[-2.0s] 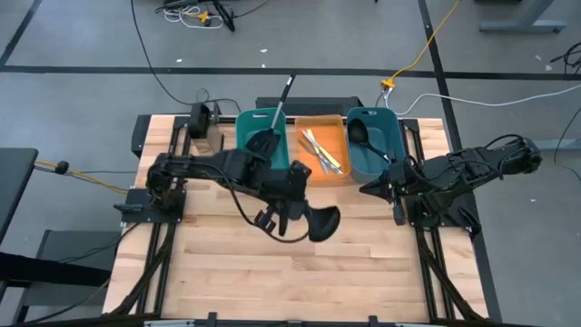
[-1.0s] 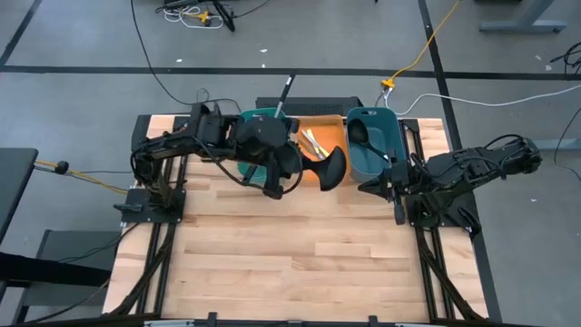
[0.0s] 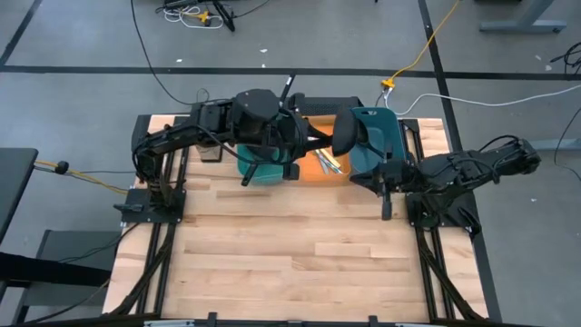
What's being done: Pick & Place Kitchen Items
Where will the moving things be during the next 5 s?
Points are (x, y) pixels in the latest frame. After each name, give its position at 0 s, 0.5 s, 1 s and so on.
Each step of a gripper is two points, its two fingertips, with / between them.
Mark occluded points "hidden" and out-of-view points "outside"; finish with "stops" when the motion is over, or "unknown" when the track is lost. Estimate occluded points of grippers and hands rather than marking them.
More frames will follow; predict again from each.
black ladle with metal handle: (333, 139) (333, 136) (331, 131) (331, 130) (331, 130) (330, 130) (331, 129) (332, 125) (333, 123) (333, 123) (340, 122)
robot's left gripper: (328, 139)/(327, 145) (334, 136)/(333, 142) (338, 135)/(337, 141) (338, 135)/(338, 142) (338, 135)/(338, 142) (338, 135)/(338, 142) (338, 135)/(338, 142) (338, 134)/(338, 141) (338, 131)/(337, 142) (333, 130)/(332, 145) (308, 123)/(307, 138)
robot's right gripper: (351, 180)/(351, 179) (341, 167)/(342, 162) (335, 158)/(340, 141) (317, 163)/(323, 140) (308, 162)/(312, 138) (308, 160)/(312, 139) (309, 155)/(312, 143) stops

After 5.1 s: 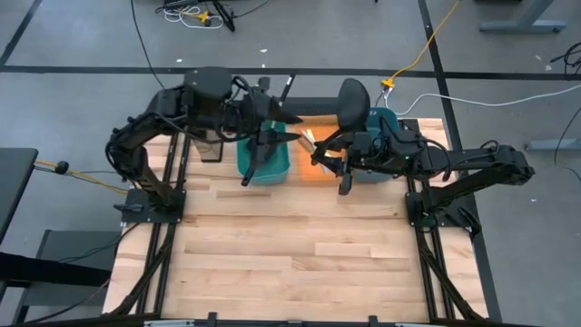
black ladle with metal handle: (341, 122) (341, 122) (340, 123) (339, 123) (346, 119) (355, 113) (365, 107) (384, 103) (404, 101) (412, 101) (424, 94)
robot's left gripper: (302, 123)/(301, 137) (296, 126)/(296, 137) (301, 136)/(301, 139) (297, 132)/(297, 132) (296, 145)/(296, 145) (264, 142)/(264, 142) (257, 139)/(257, 139) stops
robot's right gripper: (312, 155)/(314, 144) (318, 155)/(320, 145) (318, 158)/(320, 147) (318, 158)/(320, 147) (318, 157)/(320, 147) (321, 153)/(323, 144) (348, 142)/(351, 134) (370, 140)/(374, 132) (385, 140)/(389, 133) (393, 139)/(397, 132) (392, 131)/(396, 123)

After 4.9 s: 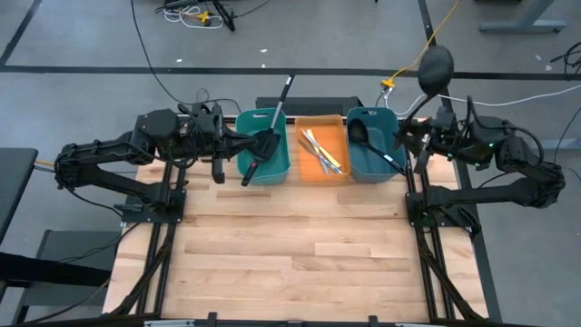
black ladle with metal handle: (422, 96) (417, 88) (400, 81) (395, 79) (387, 87) (379, 100) (385, 106) (393, 113) (390, 124) (387, 134) (385, 139)
robot's right gripper: (392, 134)/(396, 126) (387, 127)/(390, 119) (378, 119)/(381, 111) (380, 113)/(384, 107) (385, 126)/(389, 121) (384, 140)/(389, 136) (389, 147)/(394, 143) (397, 160)/(402, 157) (394, 174)/(399, 172) (393, 180)/(399, 179) (391, 179)/(397, 178)

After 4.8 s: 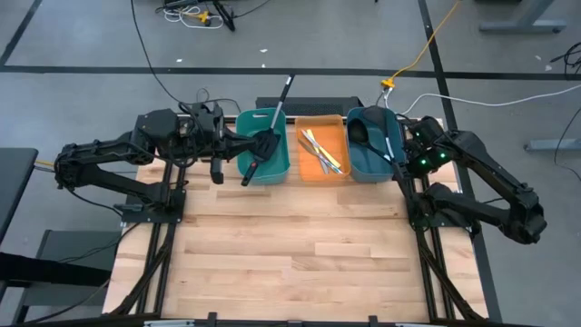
robot's right gripper: (392, 180)/(398, 179) (390, 180)/(396, 179) (393, 173)/(400, 171) (402, 176)/(409, 173) (402, 175)/(410, 173) (399, 173)/(409, 169) (394, 169)/(406, 164) (390, 145)/(403, 139) (389, 135)/(399, 131) (390, 123)/(394, 121) (381, 109)/(381, 108)

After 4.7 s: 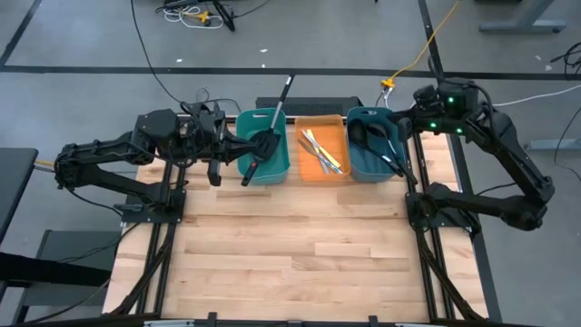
robot's right gripper: (387, 118)/(389, 117) (377, 106)/(377, 106) (370, 118)/(370, 118) (371, 143)/(371, 143) (373, 152)/(373, 152) (374, 155)/(374, 155) (374, 157)/(374, 157) (369, 164)/(369, 163) (361, 159)/(361, 159) (359, 167)/(359, 166) (359, 180)/(359, 179)

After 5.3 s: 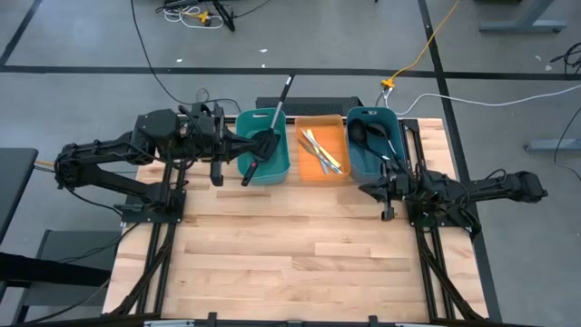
robot's left gripper: (257, 143)/(257, 144) (257, 143)/(257, 144) (257, 143)/(257, 144) (257, 143)/(257, 144) (257, 143)/(257, 144) (257, 143)/(257, 144) (257, 143)/(257, 144) (257, 143)/(257, 144) (259, 151)/(259, 152) (238, 163)/(238, 164) (217, 177)/(217, 178)
robot's right gripper: (359, 187)/(359, 187) (360, 197)/(360, 197) (362, 201)/(362, 200) (366, 197)/(366, 197) stops

